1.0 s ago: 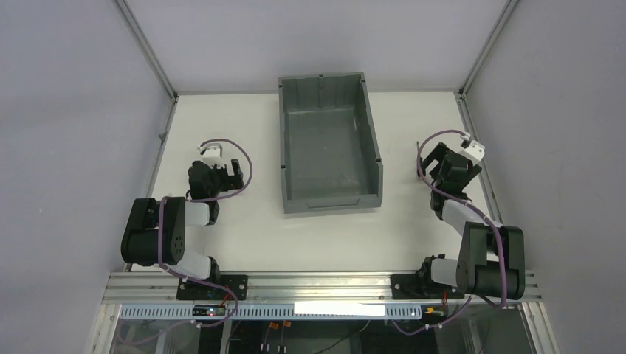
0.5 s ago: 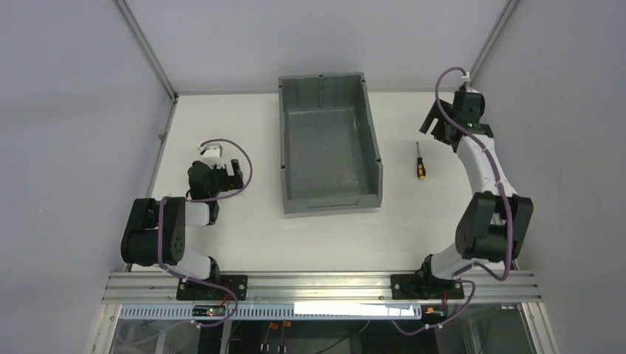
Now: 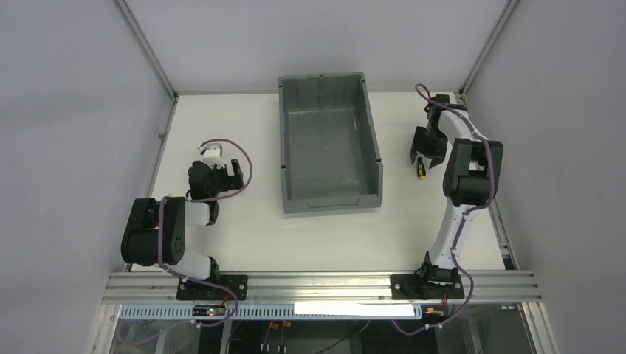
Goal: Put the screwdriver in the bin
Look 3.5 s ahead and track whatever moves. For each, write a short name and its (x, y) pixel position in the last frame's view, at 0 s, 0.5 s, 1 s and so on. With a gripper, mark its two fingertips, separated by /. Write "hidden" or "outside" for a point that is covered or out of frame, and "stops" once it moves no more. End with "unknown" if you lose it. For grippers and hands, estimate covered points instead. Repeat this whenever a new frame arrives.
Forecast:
black and yellow screwdriver: (420, 161) (422, 162) (431, 94) hidden (325, 152) stops
right gripper: (412, 162)/(430, 167) (417, 164)/(425, 166) (424, 99)/(432, 102) (339, 122)/(347, 123) (322, 156)/(330, 154) (316, 158)/(335, 158) (355, 122)/(377, 124) (396, 126)/(417, 134)

